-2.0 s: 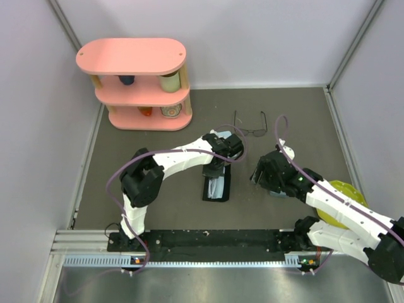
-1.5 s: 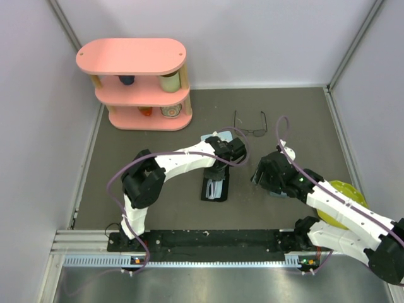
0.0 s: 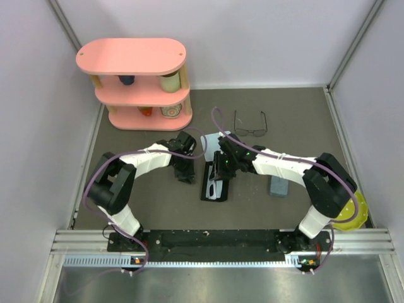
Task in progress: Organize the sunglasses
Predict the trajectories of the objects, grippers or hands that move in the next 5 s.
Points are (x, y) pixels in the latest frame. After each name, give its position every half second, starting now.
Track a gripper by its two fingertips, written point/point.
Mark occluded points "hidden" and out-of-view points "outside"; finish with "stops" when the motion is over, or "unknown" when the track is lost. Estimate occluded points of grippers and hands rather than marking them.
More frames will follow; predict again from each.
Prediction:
robot's left gripper: (191, 182)/(194, 182) (196, 182)/(198, 181) (199, 184)/(200, 183) (200, 184)/(201, 184) stops
robot's right gripper: (210, 179)/(214, 179) (211, 181)/(211, 181) (213, 181)/(213, 181) (212, 175)/(212, 175) (212, 176)/(212, 176) (208, 179)/(208, 179) (209, 172)/(217, 174) (235, 169)/(236, 170) (231, 171)/(232, 171) (221, 174)/(222, 175) (208, 177)/(209, 177)

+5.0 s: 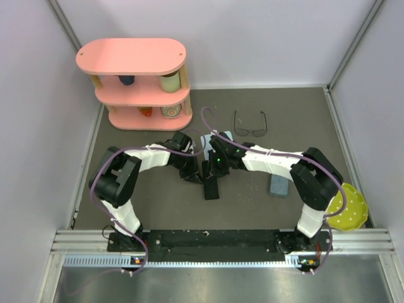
black glasses case: (210, 180) (210, 181) (210, 181) (211, 181) (210, 181) (203, 170) (196, 158) (186, 153) (174, 151) (171, 152) (170, 152)
robot's left gripper: (201, 182)/(202, 182) (179, 177)/(181, 176) (172, 172)/(177, 170) (168, 175)/(174, 171) (168, 176)/(174, 172) (167, 177)/(174, 173) (161, 173)/(167, 169) (145, 173)/(152, 168) (142, 173)/(150, 168) (143, 173)/(150, 168) (163, 155)/(165, 153)
robot's right gripper: (207, 177)/(208, 177) (204, 174)/(210, 174) (205, 168)/(219, 167) (205, 179)/(216, 178) (205, 180)/(216, 177) (206, 179)/(217, 176) (203, 161)/(213, 158) (180, 153)/(190, 151) (168, 150)/(178, 151) (164, 146)/(182, 147) (212, 132)/(227, 133)

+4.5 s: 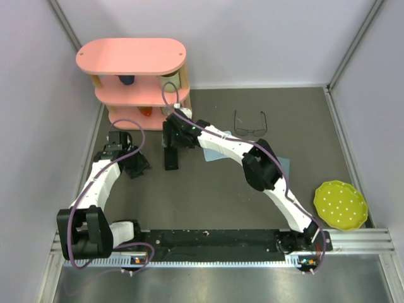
grey-blue glasses case with green lining: (280, 177) (280, 177) (280, 177) (280, 177) (280, 177) (275, 178) (262, 179) (249, 180) (239, 181) (235, 178) (228, 164)
robot's left gripper: (143, 173)/(151, 168) (166, 154)/(167, 152) (173, 152)/(174, 151) (170, 154)/(170, 154) (169, 154)/(173, 151) (166, 148)/(173, 143) (165, 144)/(173, 139) (167, 150)/(174, 145) (166, 154)/(174, 149) (167, 161)/(175, 155) (172, 165)/(180, 159)
robot's right gripper: (165, 145)/(183, 146) (218, 134)/(233, 135) (253, 151)/(269, 153) (261, 152)/(279, 155) (264, 167)/(285, 169) (265, 172)/(287, 175) (264, 174)/(279, 176) (241, 177)/(258, 174) (229, 179)/(250, 172) (225, 180)/(245, 172) (225, 177)/(238, 172)

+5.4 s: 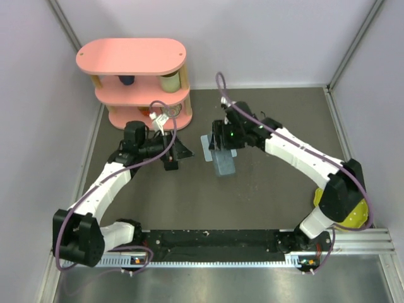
grey-blue glasses case with green lining: (222, 154) (210, 145) (202, 139) (202, 139) (201, 142) (200, 144) (200, 144) (201, 143) (202, 141) stops
robot's left gripper: (187, 156)/(195, 155) (199, 141)/(202, 145) (205, 138)/(204, 142) (204, 139)/(201, 144) (200, 141)/(197, 146) (199, 143)/(196, 148) (200, 142)/(195, 145) (199, 141)/(196, 140) (199, 143)/(198, 144) stops
robot's right gripper: (212, 148)/(225, 146) (196, 133)/(207, 132) (192, 130)/(199, 129) (197, 132)/(199, 130) (199, 133)/(198, 132) (200, 135)/(198, 134) (204, 138)/(202, 136) (208, 145)/(208, 142) (201, 137)/(206, 135) (191, 132)/(199, 130) (190, 133)/(198, 130)

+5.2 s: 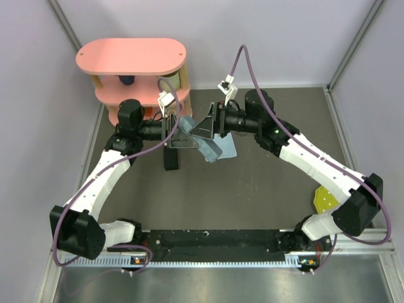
grey-blue glasses case with green lining: (200, 139) (197, 137) (194, 136) (189, 129) (186, 124) (187, 128) (189, 132) (202, 130) (202, 132) (199, 134) (198, 134)
robot's left gripper: (199, 145)/(199, 145) (198, 145)/(198, 145) (196, 141)/(198, 141) (187, 125)/(191, 129) (188, 120)/(188, 123) (190, 125)/(190, 129) (187, 131)/(186, 133) (178, 125)/(177, 125) (189, 130)/(187, 134) (196, 128)/(195, 135) (194, 126)/(200, 132)
robot's right gripper: (188, 133)/(197, 130) (189, 133)/(195, 130) (185, 131)/(193, 128) (181, 120)/(188, 120) (180, 113)/(185, 114) (181, 120)/(185, 120) (187, 124)/(189, 125) (208, 120)/(205, 118) (196, 126)/(199, 126) stops

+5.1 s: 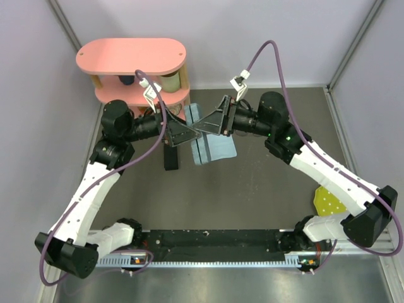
grey-blue glasses case with green lining: (198, 134) (192, 134) (190, 136) (191, 137) (193, 136) (196, 135) (197, 139) (216, 171) (225, 189) stops
robot's left gripper: (195, 127)/(201, 133) (193, 128)/(193, 132) (191, 130)/(190, 133) (191, 131)/(188, 134) (190, 131)/(186, 135) (188, 133)/(186, 134) (185, 124)/(189, 126) (173, 140)/(184, 139) (181, 160)/(192, 159) (187, 168)/(202, 166) (187, 164)/(202, 163)
robot's right gripper: (192, 126)/(197, 126) (191, 125)/(194, 126) (193, 126)/(193, 127) (195, 127)/(194, 127) (199, 128)/(196, 127) (206, 128)/(203, 126) (201, 130)/(206, 130) (213, 164)/(224, 164) (216, 178)/(225, 180) (215, 178)/(228, 179) (223, 170)/(234, 168)

